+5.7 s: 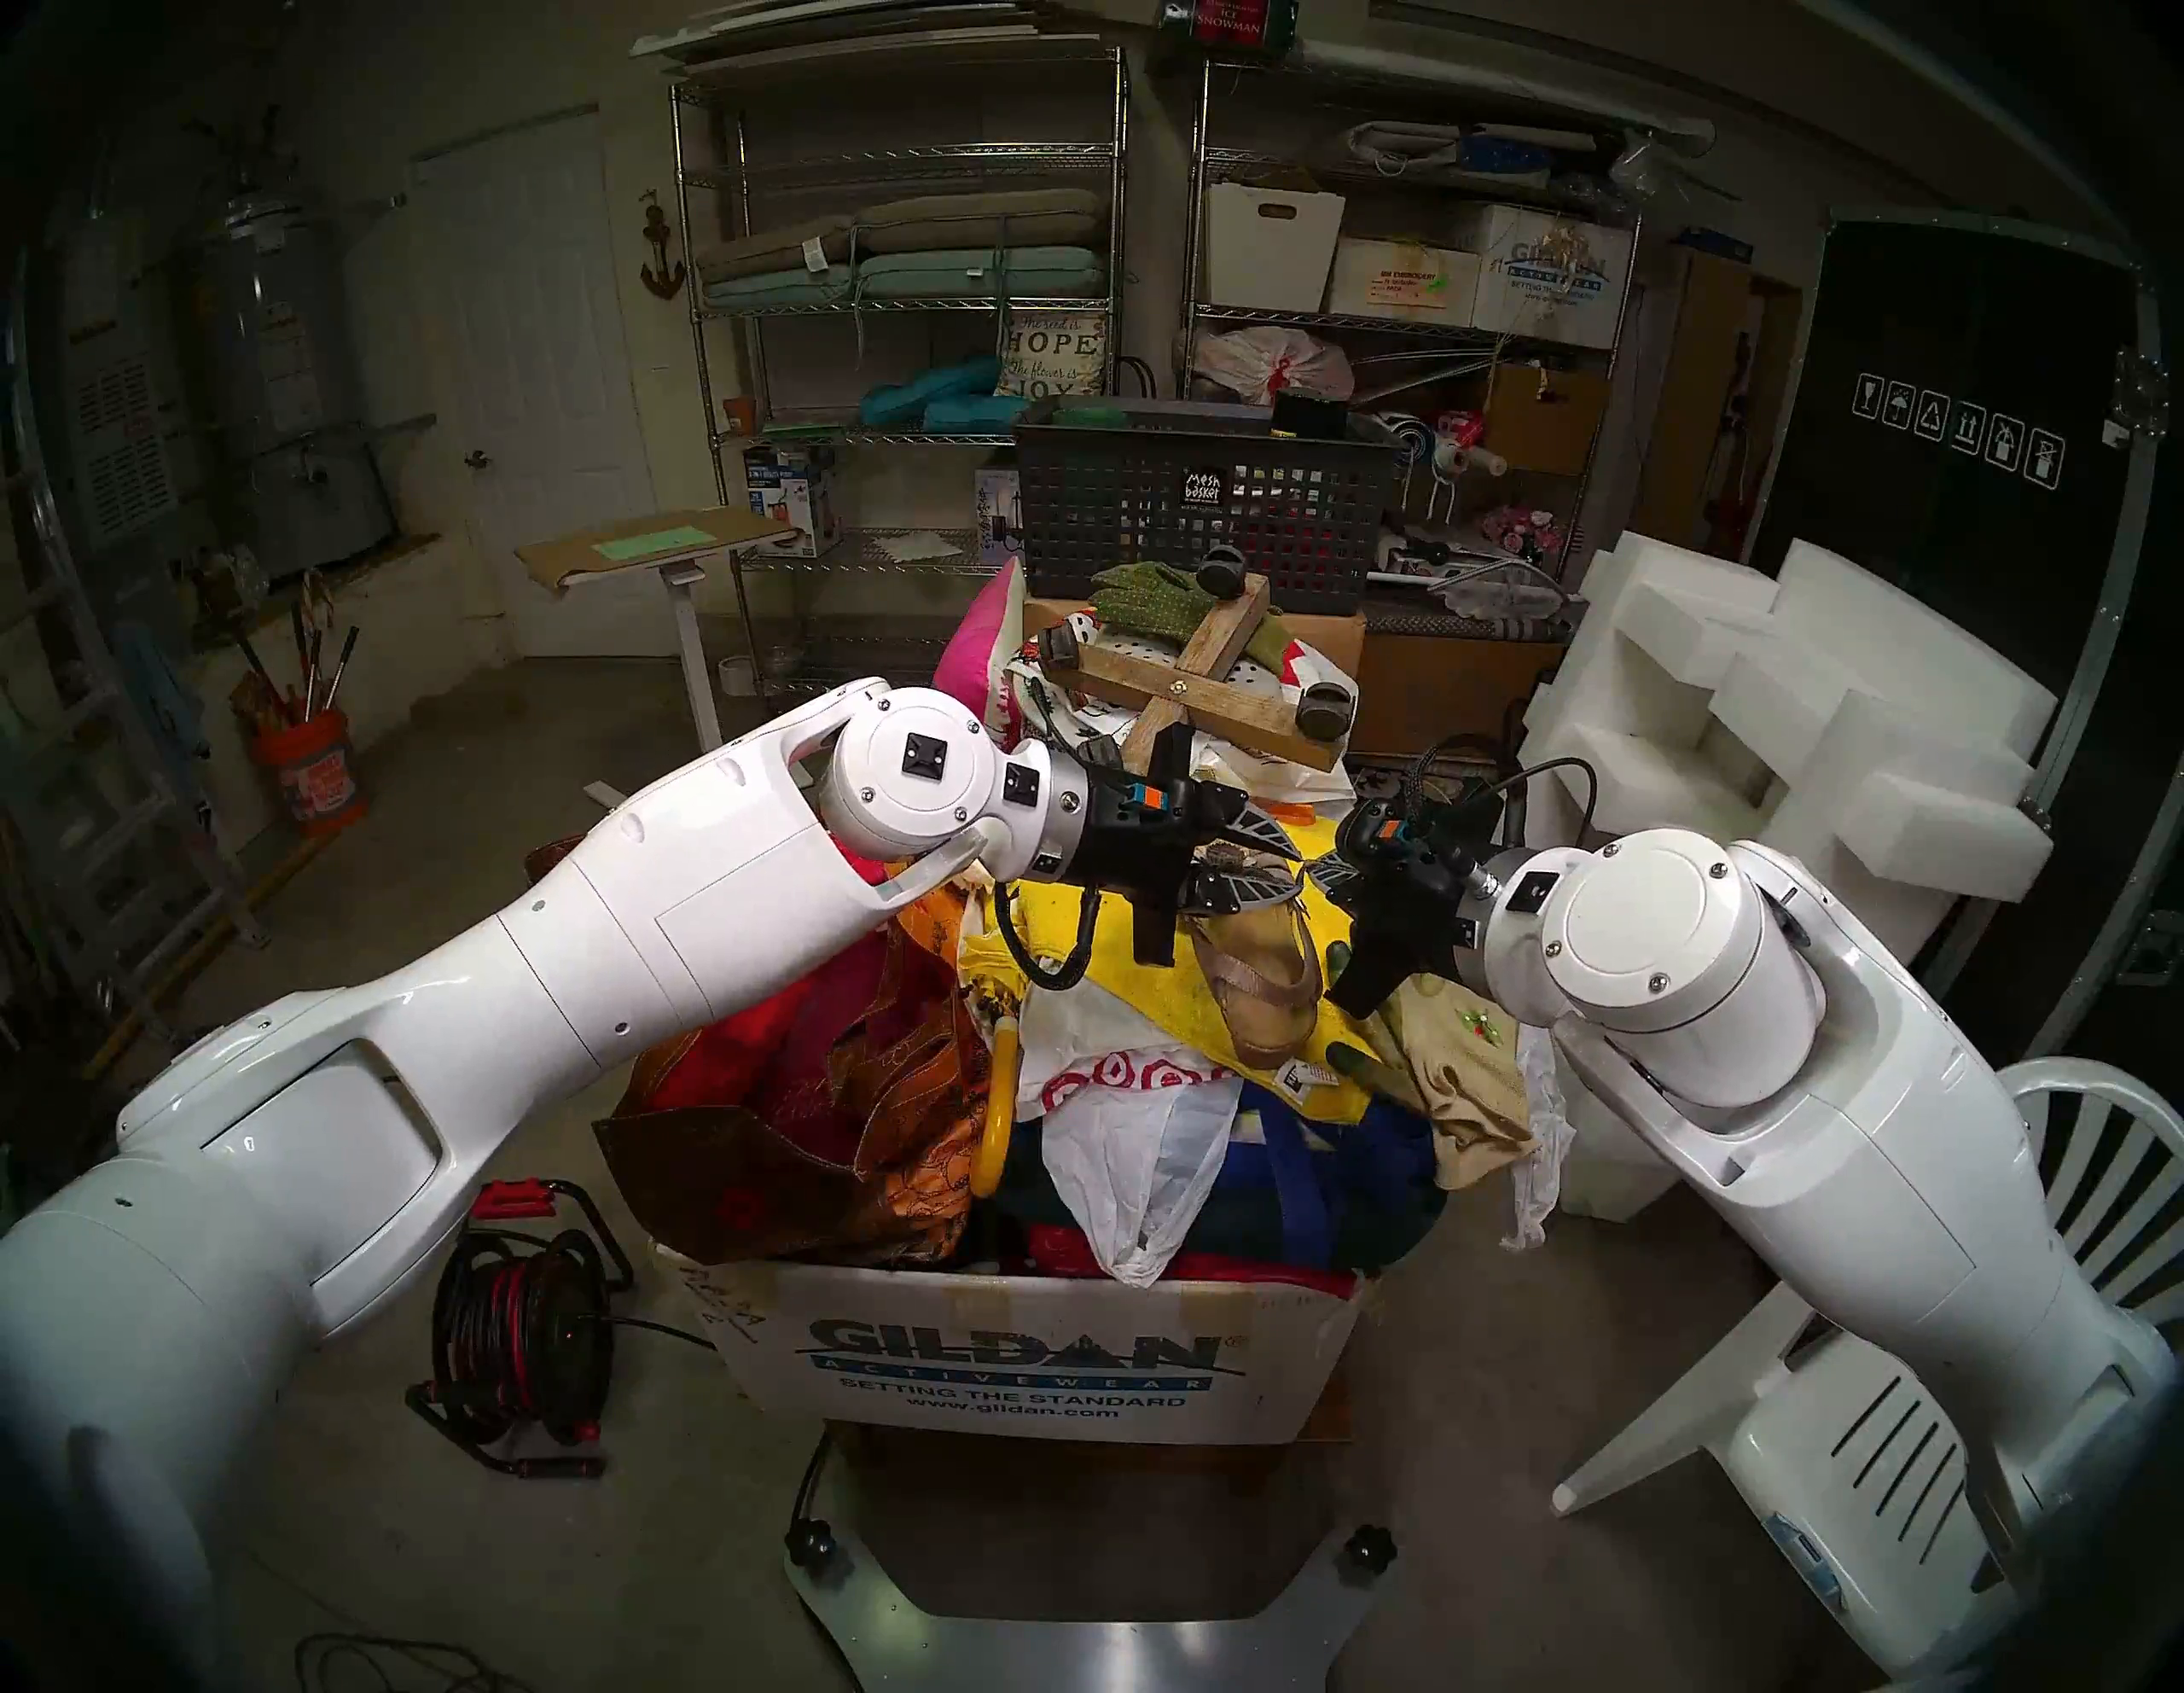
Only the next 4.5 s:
robot's right gripper: (1316, 862)/(1314, 866) (1304, 877)/(1302, 880) (1291, 872)/(1289, 876) (1305, 876)/(1302, 879) (1347, 884)/(1330, 910) (1313, 880)/(1293, 907) (1299, 904)/(1272, 944) (1317, 851)/(1288, 888) (1319, 872)/(1292, 907) (1337, 858)/(1309, 890)

